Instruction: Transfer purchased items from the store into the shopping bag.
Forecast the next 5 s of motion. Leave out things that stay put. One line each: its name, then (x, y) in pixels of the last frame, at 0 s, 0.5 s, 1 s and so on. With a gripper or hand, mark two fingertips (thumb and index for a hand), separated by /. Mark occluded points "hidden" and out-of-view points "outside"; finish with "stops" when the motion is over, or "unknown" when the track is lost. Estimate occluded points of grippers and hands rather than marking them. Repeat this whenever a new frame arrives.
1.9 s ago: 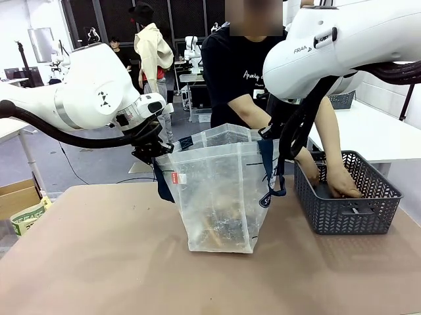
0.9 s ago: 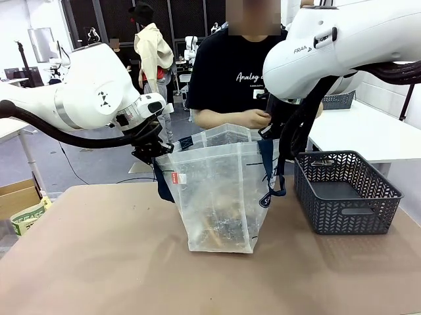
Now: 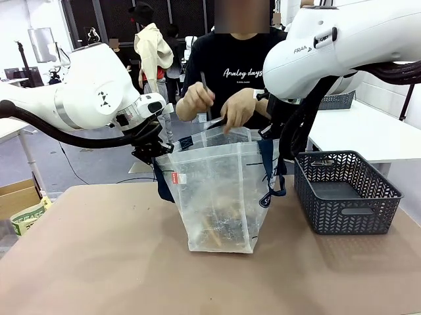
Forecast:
dark gray perforated basket: (345, 194) (345, 194) (345, 194) (345, 194) (344, 190) (341, 184) (338, 179) (319, 141) (337, 117) (364, 120) (385, 123)
slim silver pen: (206, 96) (206, 134) (209, 200) (212, 233) (212, 233) (212, 233) (212, 233) (212, 233) hidden hidden hidden
black pen: (222, 123) (222, 166) (225, 211) (227, 230) (227, 230) (227, 230) (227, 230) (227, 230) hidden hidden hidden
hand on the left: (214, 96)/(212, 105) (208, 123)/(210, 127) (225, 139)/(226, 145) outside outside outside outside (253, 144)/(257, 151) (319, 107)/(327, 113) (352, 109)/(362, 116) (378, 112)/(389, 118)
hand on the right: (222, 116)/(225, 133) (217, 130)/(215, 142) outside outside outside outside (309, 136)/(311, 151) outside (314, 96)/(310, 101) (333, 111)/(334, 117) (349, 123)/(354, 131)
robot's left gripper: (167, 174)/(167, 174) (167, 174)/(167, 174) (167, 174)/(167, 174) (167, 174)/(167, 174) (167, 174)/(167, 174) (167, 174)/(167, 174) (167, 174)/(167, 174) (169, 172)/(168, 172) (175, 167)/(175, 167) (185, 164)/(185, 164) (197, 165)/(196, 165)
robot's right gripper: (274, 157)/(273, 157) (274, 157)/(273, 157) (274, 157)/(273, 157) (274, 157)/(273, 157) (274, 157)/(273, 157) (274, 157)/(273, 157) (274, 157)/(273, 157) (273, 158)/(272, 158) (268, 159)/(268, 159) (256, 153)/(256, 153) (248, 153)/(248, 154)

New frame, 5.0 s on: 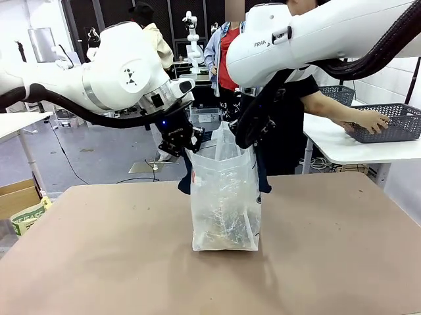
translucent shopping bag with blue handles: (225, 190) (226, 190) (228, 193) (228, 192) (226, 194) (224, 195) (223, 196) (223, 196) (223, 197) (223, 199) (223, 201)
dark gray perforated basket: (328, 98) (328, 98) (328, 98) (328, 98) (328, 98) (328, 98) (329, 98) (331, 99) (342, 105) (352, 109) (358, 110)
hand on the left: (378, 112)/(389, 118) (376, 113)/(389, 119) (294, 162)/(290, 169) (292, 173)/(287, 178) (293, 172)/(288, 177) (294, 171)/(290, 176) (294, 171)/(290, 175) (294, 170)/(290, 174) (292, 170)/(288, 175) (289, 171)/(285, 176) (288, 172)/(284, 177)
hand on the right: (349, 123)/(354, 131) (348, 106)/(342, 111) outside outside outside (310, 91)/(314, 98) (315, 91)/(318, 97) (321, 93)/(322, 99) (330, 98)/(330, 105) (340, 102)/(340, 109) (347, 103)/(345, 110)
robot's left gripper: (197, 165)/(196, 165) (201, 166)/(201, 166) (207, 165)/(207, 165) (210, 163)/(210, 163) (214, 160)/(213, 160) (215, 161)/(214, 162) (229, 152)/(216, 158) (236, 143)/(212, 157) (242, 145)/(216, 160) (242, 158)/(216, 169) (234, 165)/(221, 169)
robot's right gripper: (248, 153)/(248, 154) (244, 154)/(243, 154) (232, 155)/(231, 155) (230, 154)/(230, 154) (226, 155)/(226, 155) stops

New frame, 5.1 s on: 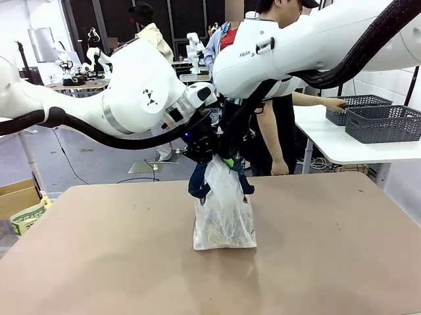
translucent shopping bag with blue handles: (223, 201) (222, 200) (222, 198) (222, 196) (222, 194) (222, 194) (222, 194) (222, 194) (210, 181) (186, 166) (139, 151)
hand on the left: (288, 172)/(284, 177) (284, 172)/(280, 177) (280, 172)/(276, 176) (282, 172)/(278, 177) (286, 173)/(281, 179) (285, 175)/(279, 180) (291, 177)/(286, 183) (293, 177)/(288, 184) (287, 177)/(281, 183) (271, 172)/(266, 178) (246, 163)/(244, 168)
hand on the right: (347, 102)/(345, 110) outside outside outside outside outside outside outside outside outside (248, 156)/(247, 164)
robot's left gripper: (232, 166)/(222, 169) (224, 166)/(223, 167) (221, 166)/(220, 166) (222, 167)/(221, 167) (222, 167)/(221, 167) (222, 166)/(221, 167) (222, 166)/(221, 167) (222, 166)/(221, 167) (213, 157)/(212, 157) (181, 134)/(179, 134) (130, 121)/(129, 121)
robot's right gripper: (226, 157)/(225, 157) (225, 157)/(224, 157) (223, 155)/(221, 154) (244, 147)/(226, 142) (271, 138)/(244, 130) (297, 138)/(276, 136) (308, 146)/(291, 146) stops

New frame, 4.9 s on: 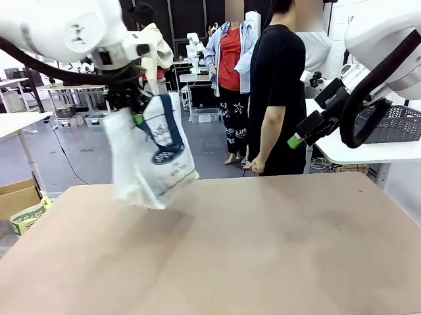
translucent shopping bag with blue handles: (151, 150) (92, 156) (76, 166) (60, 176) (43, 186) (44, 189) (44, 192) (44, 195) (46, 197) stops
robot's left gripper: (141, 123)/(140, 123) (80, 126)/(79, 126) (33, 142)/(31, 142) (35, 148)/(33, 148) (20, 155)/(19, 155) (16, 161)/(14, 162) (23, 166)/(22, 166) (20, 170)/(19, 170) (21, 173)/(20, 174) stops

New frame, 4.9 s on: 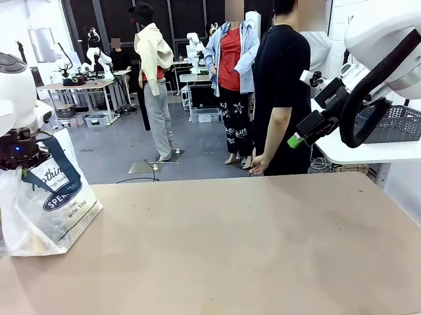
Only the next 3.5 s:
robot's left gripper: (22, 174)/(21, 175) (28, 171)/(11, 173) (34, 166)/outside (32, 151)/outside (53, 143)/(14, 146) (78, 143)/(50, 141) (102, 130)/(88, 132) (110, 128)/(100, 130)

